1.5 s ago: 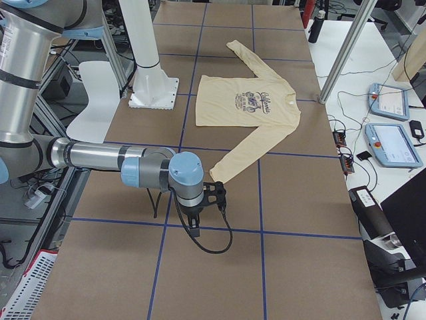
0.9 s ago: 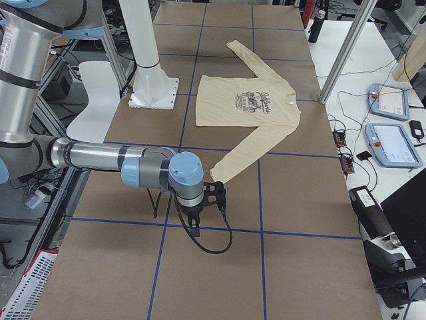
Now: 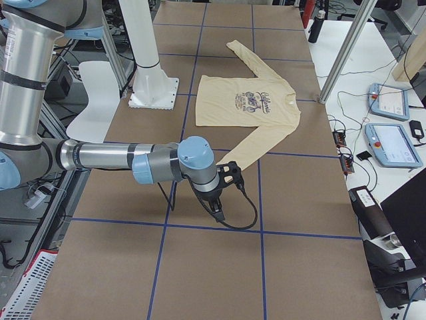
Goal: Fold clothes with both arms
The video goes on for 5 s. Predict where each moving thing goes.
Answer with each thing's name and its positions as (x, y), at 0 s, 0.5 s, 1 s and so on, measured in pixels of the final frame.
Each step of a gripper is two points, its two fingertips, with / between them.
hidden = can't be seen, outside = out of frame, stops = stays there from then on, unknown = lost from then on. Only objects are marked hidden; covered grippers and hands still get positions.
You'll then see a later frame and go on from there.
robot's right gripper: (214, 194)/(222, 216) (219, 190)/(228, 211) (225, 178)/(231, 200) (227, 163)/(229, 183) (226, 159)/(225, 175) (227, 168)/(226, 181) (224, 175)/(224, 186) (222, 178)/(222, 187) (222, 180)/(221, 188) (222, 182)/(222, 182) (234, 156)/(234, 157)

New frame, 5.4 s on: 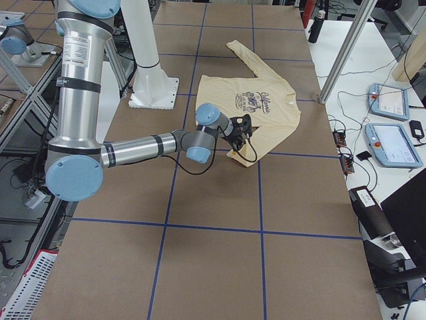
robot's left gripper: outside outside outside outside outside outside (250, 0)/(243, 5) (244, 17)/(240, 22) (240, 28)/(236, 34) (237, 35)/(233, 41) (234, 40)/(231, 45)
robot's right gripper: (258, 124)/(258, 124) (279, 84)/(279, 85) (284, 58)/(284, 58) (279, 50)/(278, 50) (277, 34)/(274, 40) (280, 34)/(276, 43) (276, 56)/(276, 66) (263, 103)/(267, 116) (239, 155)/(243, 174) (222, 180)/(224, 201) (221, 181)/(224, 202)

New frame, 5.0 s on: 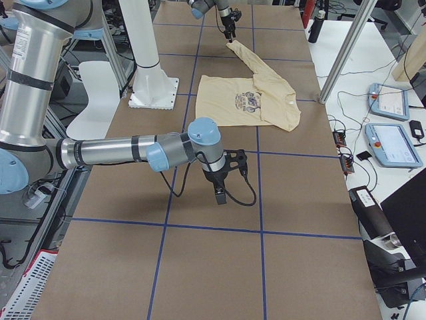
robot's left gripper: (234, 40)/(231, 45) (232, 42)/(229, 46) (231, 43)/(228, 47) (230, 44)/(228, 48) (229, 46)/(229, 47) (233, 42)/(232, 42) (245, 41)/(245, 41) (255, 46)/(255, 46) (264, 67)/(264, 68) (259, 90)/(259, 90) (257, 93)/(258, 100)

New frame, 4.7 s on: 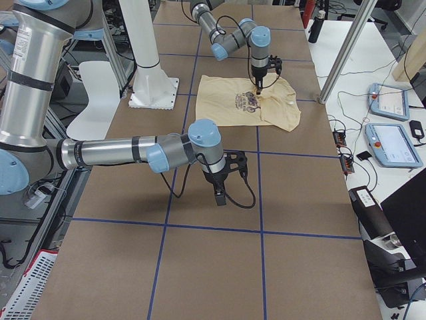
robot's left gripper: (257, 94)/(258, 96) (257, 90)/(257, 99) (248, 78)/(246, 86) (232, 56)/(227, 62) (218, 61)/(214, 66) (209, 68)/(206, 74) (207, 74)/(205, 77) (206, 75)/(205, 78) (203, 76)/(203, 79) stops
robot's right gripper: (221, 182)/(223, 203) (226, 176)/(227, 197) (229, 148)/(228, 168) (223, 130)/(221, 148) (211, 124)/(207, 139) (204, 120)/(201, 134) stops

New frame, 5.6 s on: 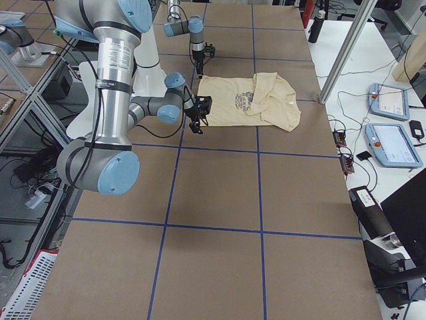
robot's right gripper: (205, 119)/(202, 133) (205, 120)/(202, 134) (205, 120)/(201, 134) (204, 118)/(200, 131) (202, 118)/(199, 127) stops

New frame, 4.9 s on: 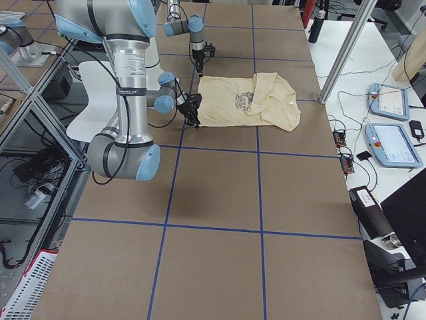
pale yellow long-sleeved shirt: (248, 102) (246, 99) (242, 96) (232, 94) (224, 93) (229, 93) (232, 94) stops
robot's left gripper: (201, 78)/(201, 78) (201, 77)/(201, 77) (195, 63)/(195, 63) (183, 37)/(183, 37) (195, 50)/(195, 50) (225, 48)/(224, 48) (241, 55)/(241, 55) (248, 65)/(248, 65) (251, 61)/(249, 66) (242, 53)/(238, 60) (225, 64)/(222, 69)
robot's right gripper: (199, 124)/(198, 128) (199, 124)/(199, 125) (198, 106)/(197, 107) (175, 85)/(175, 85) (195, 87)/(195, 88) (225, 88)/(225, 89) (244, 98)/(244, 98) (256, 110)/(255, 110) (261, 109)/(260, 113) (262, 108)/(262, 121) (261, 113)/(262, 127)

